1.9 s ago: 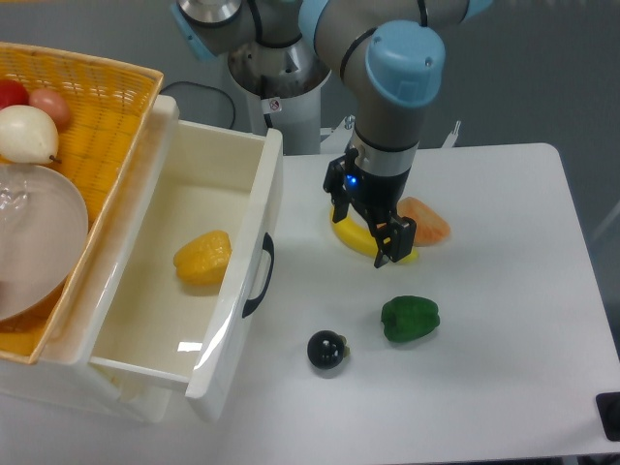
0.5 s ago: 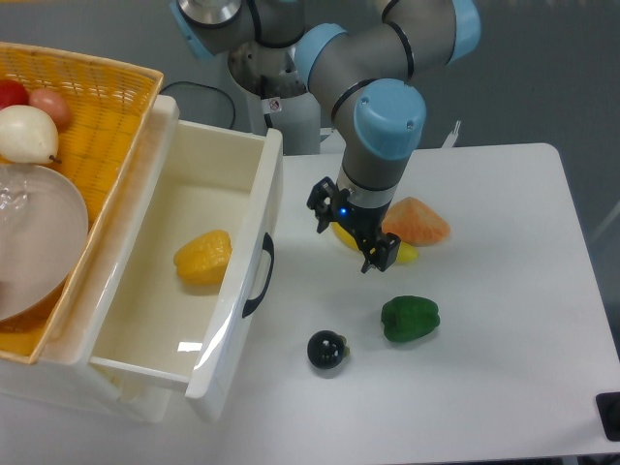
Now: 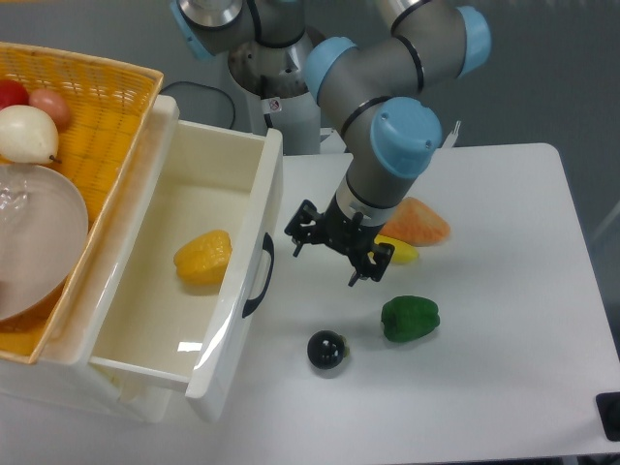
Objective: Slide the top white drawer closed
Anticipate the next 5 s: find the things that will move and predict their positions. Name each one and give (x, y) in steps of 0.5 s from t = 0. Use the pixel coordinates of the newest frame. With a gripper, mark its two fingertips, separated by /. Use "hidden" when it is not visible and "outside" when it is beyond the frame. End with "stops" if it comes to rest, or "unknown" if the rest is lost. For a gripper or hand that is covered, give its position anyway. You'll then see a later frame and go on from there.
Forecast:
top white drawer with black handle: (186, 262) (186, 262) (186, 262) (186, 262) (186, 262) (185, 262) (184, 262) (181, 260) (175, 259) (168, 258) (158, 256)
yellow bell pepper: (203, 259) (203, 259) (203, 259) (203, 259) (203, 258) (202, 258) (202, 258) (199, 257) (193, 255) (186, 253) (176, 252)
gripper: (348, 280)/(297, 253) (371, 292)/(319, 268) (363, 298)/(311, 281) (343, 298)/(290, 280) (337, 294)/(285, 274) (331, 291)/(279, 271) (326, 289)/(274, 269) (323, 288)/(271, 267) (318, 287)/(265, 266) (309, 282)/(256, 261) (300, 281)/(247, 260)

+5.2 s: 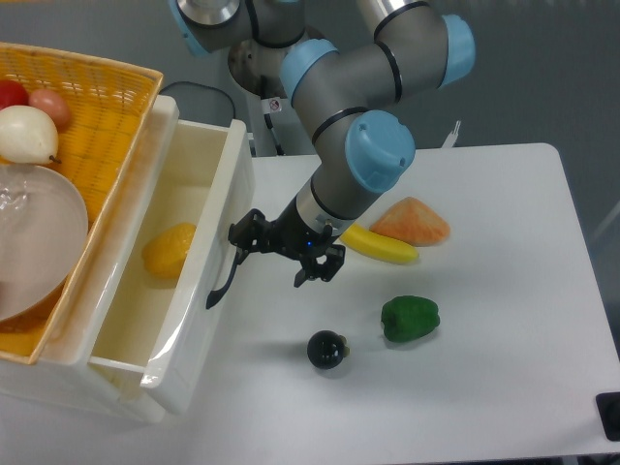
top white drawer with black handle: (153, 256) (149, 255) (149, 255) (149, 255) (149, 255) (147, 254) (143, 253) (135, 252) (125, 250) (114, 248) (110, 247)
yellow bell pepper: (171, 251) (167, 250) (167, 250) (167, 250) (167, 250) (165, 249) (161, 249) (153, 247) (148, 246) hidden hidden
gripper: (293, 281)/(239, 260) (284, 278)/(230, 257) (301, 280)/(246, 260) (307, 288)/(254, 269) (301, 294)/(249, 276) (287, 296)/(235, 276) (281, 294)/(229, 274) (274, 293)/(221, 271) (261, 293)/(208, 270) (250, 291)/(197, 267) (248, 291)/(195, 267)

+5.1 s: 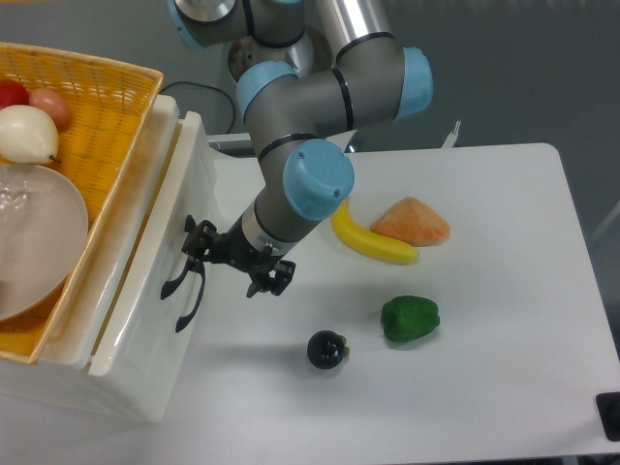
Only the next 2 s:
gripper: (248, 291)/(195, 267) (243, 292)/(191, 267) (274, 297)/(220, 274) (358, 281)/(306, 249) (449, 223)/(418, 179)

